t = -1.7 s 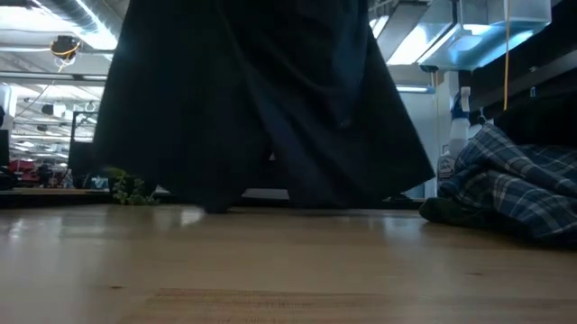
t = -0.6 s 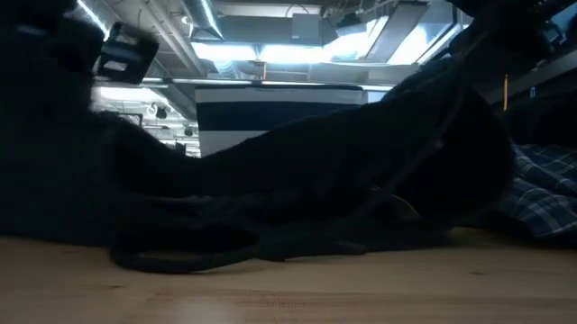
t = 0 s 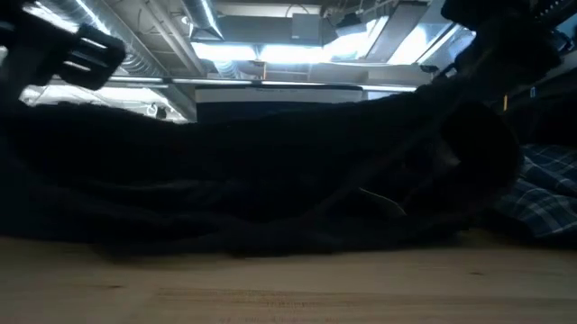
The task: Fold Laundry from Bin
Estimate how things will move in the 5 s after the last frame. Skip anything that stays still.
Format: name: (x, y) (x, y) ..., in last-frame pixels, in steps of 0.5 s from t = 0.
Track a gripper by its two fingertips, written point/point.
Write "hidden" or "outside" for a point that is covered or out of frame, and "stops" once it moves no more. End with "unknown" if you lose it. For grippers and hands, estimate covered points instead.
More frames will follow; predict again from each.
dark navy drawstring shorts: (257, 180) (263, 186) (270, 193) (275, 199) (275, 202) (275, 206) (272, 209) (266, 212) (252, 212) (261, 207) (261, 207)
robot's left gripper: outside outside outside outside outside outside (94, 68)/(40, 51) (49, 199)/outside (22, 217)/outside (160, 80)/(140, 71) (148, 86)/(117, 73)
robot's right gripper: (451, 85)/(450, 85) (465, 90)/(461, 93) (465, 11)/(436, 45) (414, 34)/(390, 65) (367, 42)/(353, 68) (347, 63)/(341, 81) (339, 68)/(337, 83) (341, 153)/(347, 156) (354, 175)/(356, 175) (347, 169)/(347, 170) (340, 163)/(340, 163)

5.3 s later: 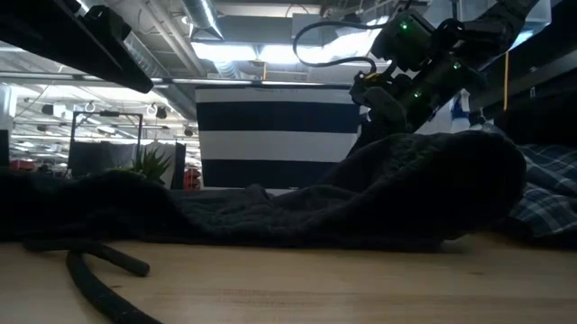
dark navy drawstring shorts: (261, 207) (261, 207) (261, 207) (258, 207) (254, 204) (248, 201) (243, 198) (243, 198) (243, 198) (243, 201) (236, 197)
robot's left gripper: (148, 86)/(117, 73) (179, 52)/(163, 23) (231, 96)/(231, 74) (254, 190)/(247, 178) (127, 274)/(52, 282) (152, 119)/(95, 97) (202, 101)/(176, 86) (203, 95)/(164, 70) (211, 102)/(184, 85) (221, 103)/(208, 88) (213, 103)/(207, 73)
robot's right gripper: (339, 161)/(339, 162) (338, 160)/(338, 161) (338, 161)/(338, 161) (350, 171)/(350, 171) (371, 183)/(371, 183) (369, 182)/(370, 182) (347, 144)/(347, 144) (375, 64)/(373, 64) (455, 80)/(358, 64) (424, 195)/(321, 92) (351, 202)/(295, 122)

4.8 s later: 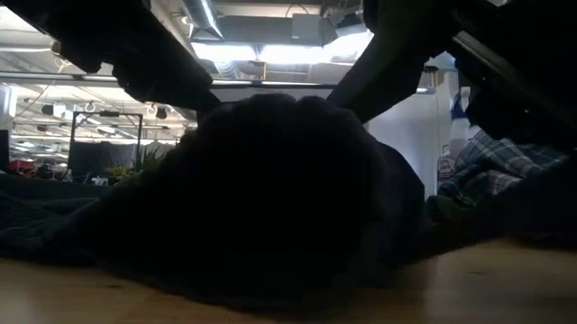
dark navy drawstring shorts: (242, 200) (229, 192) (214, 181) (202, 176) (200, 182) (200, 183) (200, 184) (200, 184) (199, 178) (198, 169) (198, 162)
robot's left gripper: (217, 104)/(206, 82) (212, 95)/(202, 65) outside (216, 34)/outside (214, 112)/(214, 81) (216, 99)/(215, 79) (185, 135)/(175, 120) (199, 140)/(191, 116) (214, 130)/(206, 93) (224, 126)/(224, 94) (211, 171)/(222, 157)
robot's right gripper: (376, 227)/(298, 121) (319, 164)/(308, 148) (265, 129)/(265, 128) (236, 117)/(236, 117) (239, 125)/(239, 125) (241, 130)/(241, 130) (242, 131)/(242, 131) (241, 128)/(241, 128) (222, 103)/(222, 103) (216, 101)/(216, 101) (222, 78)/(222, 78)

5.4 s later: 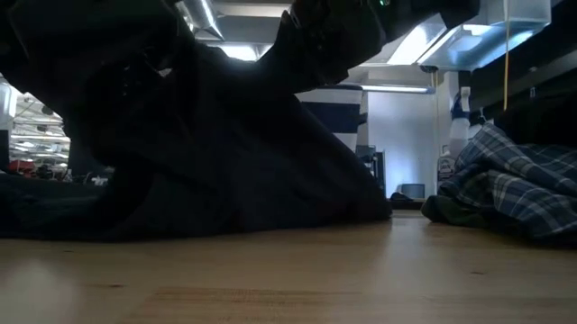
dark navy drawstring shorts: (198, 162) (200, 162) (202, 162) (203, 162) (207, 160) (216, 150) (198, 140) (183, 134) (171, 131) (180, 125) (198, 121)
robot's left gripper: (209, 185)/(217, 180) (213, 181)/(213, 181) (213, 189)/(213, 190) (237, 181)/(236, 182) (239, 178)/(238, 179) (233, 146)/(233, 146) (206, 124)/(206, 124) (178, 72)/(177, 72) (131, 27)/(130, 27) (148, 74)/(148, 74) (240, 54)/(240, 53)
robot's right gripper: (225, 83)/(225, 83) (234, 97)/(234, 97) (231, 94)/(231, 94) (231, 94)/(232, 95) (243, 93)/(243, 94) (308, 75)/(307, 76) (418, 174)/(390, 166) (416, 210)/(390, 188) (392, 197)/(391, 195) (385, 131)/(384, 131) (376, 76)/(376, 76)

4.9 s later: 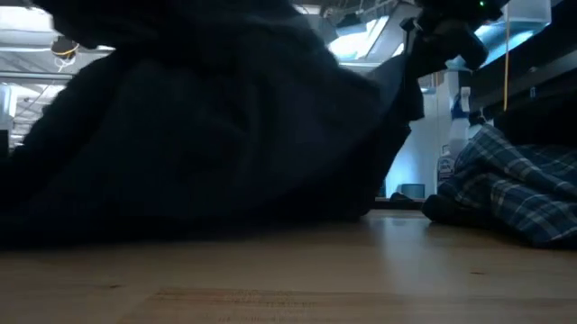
dark navy drawstring shorts: (198, 121) (198, 117) (168, 113) (140, 121) (114, 135) (104, 157) (112, 171) (132, 181) (157, 189) (198, 190) (235, 197)
robot's left gripper: (223, 61)/(222, 61) outside outside outside outside outside outside outside outside outside outside
robot's right gripper: (381, 81)/(381, 81) (348, 43)/(348, 43) (315, 27)/(315, 27) (257, 33)/(257, 33) (215, 69)/(215, 69) (185, 95)/(185, 95) (199, 163)/(199, 163) (244, 209)/(244, 209) (302, 235)/(302, 235) (352, 238)/(352, 238) (368, 251)/(368, 251)

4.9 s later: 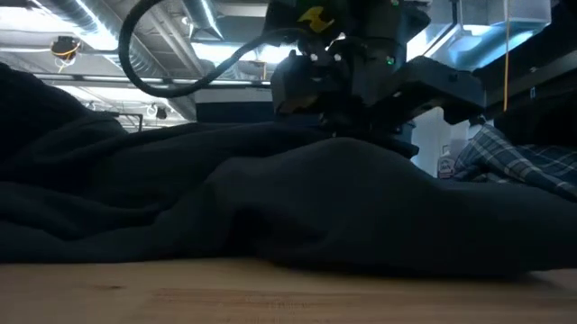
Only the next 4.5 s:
dark navy drawstring shorts: (234, 196) (239, 202) (228, 184) (216, 165) (201, 167) (183, 183) (167, 180) (165, 171) (178, 173) (185, 173)
robot's left gripper: outside outside outside (7, 90)/(6, 89) (47, 159)/(46, 159) (59, 175)/(56, 173) (77, 142)/(66, 131) (121, 95)/(118, 85) (133, 109)/(135, 101) (138, 98)/(146, 93)
robot's right gripper: (367, 249)/(367, 249) (371, 241)/(371, 241) (354, 150)/(354, 150) (318, 48)/(318, 48) (305, 126)/(305, 126) (297, 188)/(297, 188) (300, 191)/(300, 191) (299, 191)/(299, 191) (302, 192)/(302, 192) (308, 195)/(308, 195)

